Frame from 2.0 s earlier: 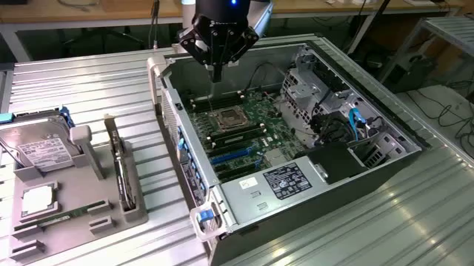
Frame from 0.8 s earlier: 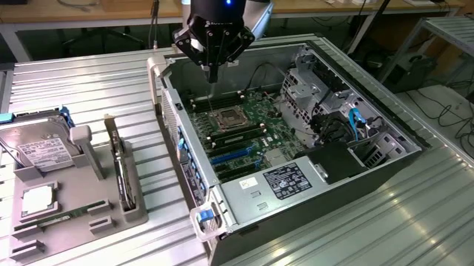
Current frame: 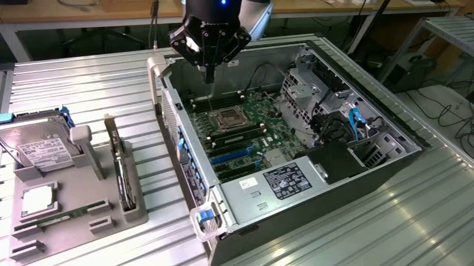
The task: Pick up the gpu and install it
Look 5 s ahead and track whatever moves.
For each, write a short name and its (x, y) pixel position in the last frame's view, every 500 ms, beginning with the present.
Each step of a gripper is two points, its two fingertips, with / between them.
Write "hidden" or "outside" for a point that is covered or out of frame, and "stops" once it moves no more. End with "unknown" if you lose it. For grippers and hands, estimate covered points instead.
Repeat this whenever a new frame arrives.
gripper: (208, 81)/(208, 81) (207, 81)/(206, 81) (205, 81)/(204, 81) (203, 82)/(203, 82) (201, 82)/(201, 82) (199, 82)/(199, 82) (198, 82)/(197, 82) (196, 83)/(195, 83) (194, 83)/(193, 83) stops

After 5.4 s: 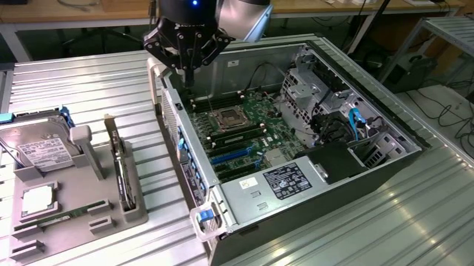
gripper: (189, 84)/(189, 84) (187, 84)/(187, 84) (185, 85)/(185, 85) (183, 85)/(183, 85) (181, 85)/(181, 85) (180, 86)/(179, 86) (178, 86)/(177, 86) (176, 86)/(175, 86) (174, 87)/(173, 87) (172, 87)/(171, 87) (169, 88)/(169, 88)

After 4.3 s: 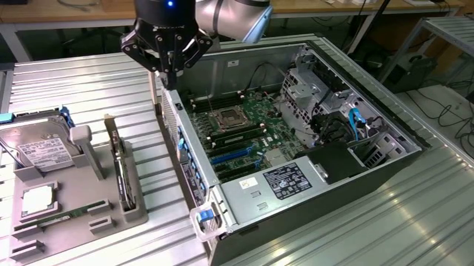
gripper: (172, 87)/(172, 87) (170, 87)/(170, 87) (167, 88)/(167, 88) (165, 89)/(165, 89) (163, 89)/(163, 89) (161, 90)/(160, 90) (158, 90)/(158, 90) (156, 91)/(155, 91) (153, 91)/(153, 91) (150, 92)/(150, 92) (147, 93)/(146, 93)

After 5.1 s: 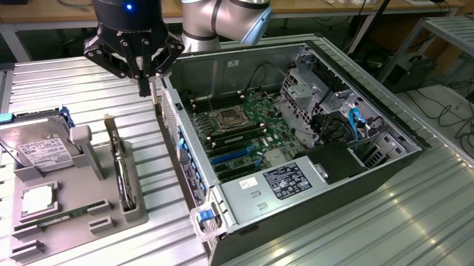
gripper: (146, 93)/(146, 93) (143, 94)/(143, 94) (140, 95)/(139, 95) (137, 96)/(136, 96) (134, 96)/(133, 96) (130, 97)/(130, 97) (126, 99)/(126, 99) (123, 99)/(123, 99) (120, 100)/(120, 100) (117, 101)/(117, 101) (114, 102)/(113, 102)

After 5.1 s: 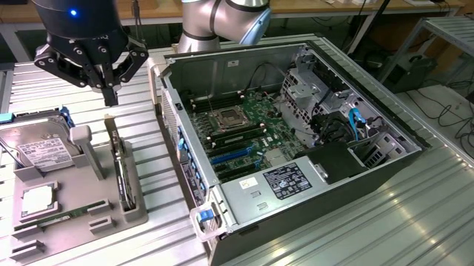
gripper: (113, 102)/(113, 102) (110, 103)/(110, 103) (107, 104)/(106, 104) (103, 105)/(103, 105) (100, 106)/(99, 106) (96, 107)/(96, 107) (96, 107)/(96, 107) (96, 107)/(96, 107) (98, 107)/(95, 107) (101, 107)/(91, 108) (98, 107)/(94, 108)

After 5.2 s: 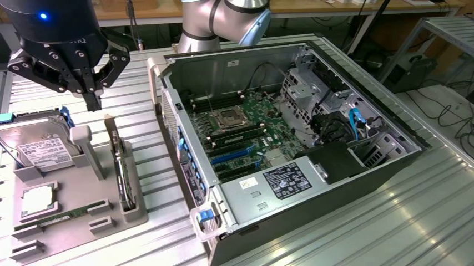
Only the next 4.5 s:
gripper: (96, 107)/(96, 107) (96, 107)/(96, 107) (96, 107)/(96, 107) (103, 106)/(88, 108) (111, 104)/(80, 109) (116, 103)/(74, 109) (116, 105)/(74, 111) (117, 107)/(76, 114) (118, 109)/(76, 116) (118, 111)/(77, 118)

